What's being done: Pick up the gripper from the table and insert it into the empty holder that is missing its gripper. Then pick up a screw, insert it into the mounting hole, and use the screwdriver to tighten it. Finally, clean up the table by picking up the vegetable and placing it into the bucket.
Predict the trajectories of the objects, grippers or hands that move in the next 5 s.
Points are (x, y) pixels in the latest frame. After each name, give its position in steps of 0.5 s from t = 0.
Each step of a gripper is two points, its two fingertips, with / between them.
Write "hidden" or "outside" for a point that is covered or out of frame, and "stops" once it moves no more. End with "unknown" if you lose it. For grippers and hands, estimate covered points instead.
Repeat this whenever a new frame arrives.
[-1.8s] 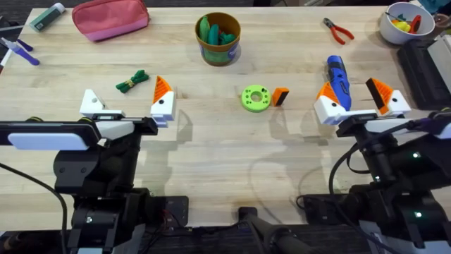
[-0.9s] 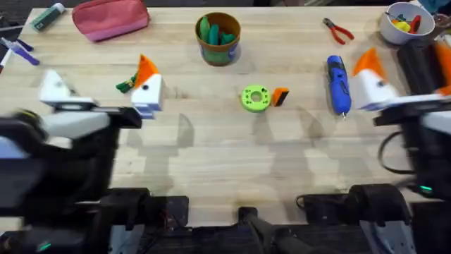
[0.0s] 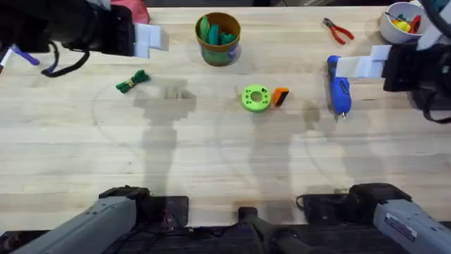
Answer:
left gripper: (90, 45)/(163, 44) (91, 35)/(159, 47) (90, 29)/(146, 54) (94, 33)/(133, 67) (104, 49)/(140, 86) (109, 58)/(144, 98) (113, 61)/(142, 94) (118, 65)/(141, 89) (117, 64)/(143, 92) (113, 54)/(143, 88) (109, 41)/(143, 80)

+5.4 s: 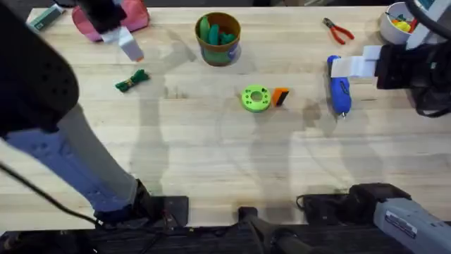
left gripper: (106, 20)/(142, 60) (85, 27)/(133, 64) (97, 37)/(152, 71) (109, 48)/(171, 78) (109, 47)/(172, 76) (105, 12)/(187, 20) (90, 1)/(186, 1) (90, 17)/(189, 39) (100, 43)/(189, 62) (116, 67)/(194, 83) (150, 75)/(218, 114)
right gripper: (335, 68)/(395, 68) (335, 68)/(395, 68) (334, 78)/(393, 77) (333, 87)/(392, 85) (333, 111)/(391, 106) (334, 118)/(392, 112) stops

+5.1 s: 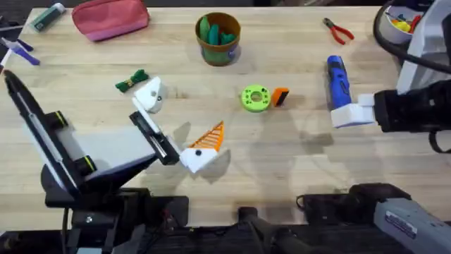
left gripper: (157, 77)/(223, 121) (179, 93)/(230, 143) (186, 101)/(231, 151) (188, 103)/(232, 155) stops
right gripper: (334, 119)/(392, 113) (334, 119)/(392, 113) (334, 119)/(392, 113) (334, 119)/(392, 113) (334, 119)/(392, 113) (334, 119)/(392, 113) (333, 116)/(390, 111) (329, 110)/(385, 106) (315, 105)/(368, 101) (285, 100)/(332, 95) (269, 102)/(311, 96)

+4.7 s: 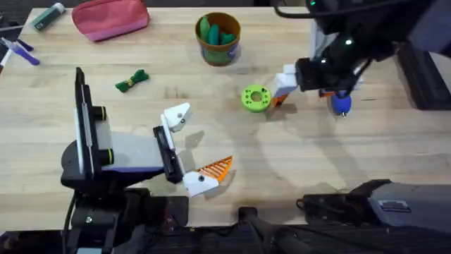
orange gripper finger with black pad: (280, 97) (280, 97) (280, 97) (280, 97) (280, 97) (280, 97) (279, 97) (281, 99) (283, 89) (282, 61) (250, 73)
right gripper: (274, 101)/(319, 96) (266, 102)/(305, 97) (264, 98)/(297, 93) (266, 97)/(294, 93) (268, 95)/(291, 92) (271, 95)/(289, 92) (275, 95)/(287, 94) (278, 96)/(287, 95) (281, 86)/(289, 87) (282, 55)/(290, 63) (257, 73)/(261, 78)

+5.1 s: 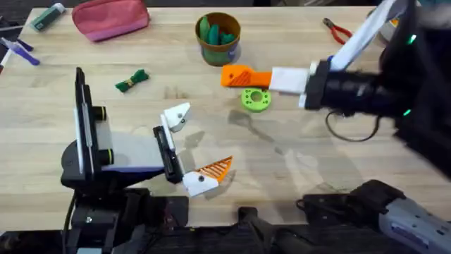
orange gripper finger with black pad: (242, 77) (234, 125) (233, 126) (226, 124) (219, 122) (211, 122) (208, 120) (206, 120) (204, 120) (202, 120) (201, 117)
right gripper: (250, 79)/(254, 83) (245, 124)/(248, 129) (245, 123)/(247, 128) (237, 120)/(241, 126) (230, 117)/(235, 124) (223, 117)/(227, 124) (219, 115)/(223, 122) (217, 115)/(221, 122) (215, 115)/(219, 122) (214, 114)/(218, 121) (211, 112)/(215, 119)

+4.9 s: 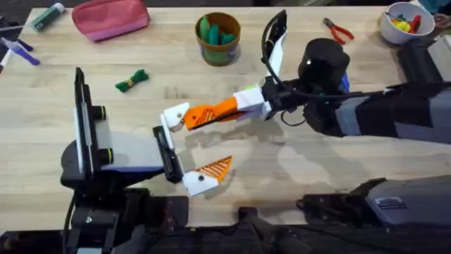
orange gripper finger with black pad: (202, 117) (197, 118) (195, 117) stops
right gripper: (212, 111)/(216, 119) (208, 113)/(212, 120) (205, 112)/(209, 120) (200, 111)/(204, 119) (199, 111)/(203, 119) (198, 111)/(202, 119) (195, 110)/(203, 119) (191, 108)/(204, 121) (200, 103)/(213, 119) (231, 85)/(249, 102) (251, 79)/(279, 79)

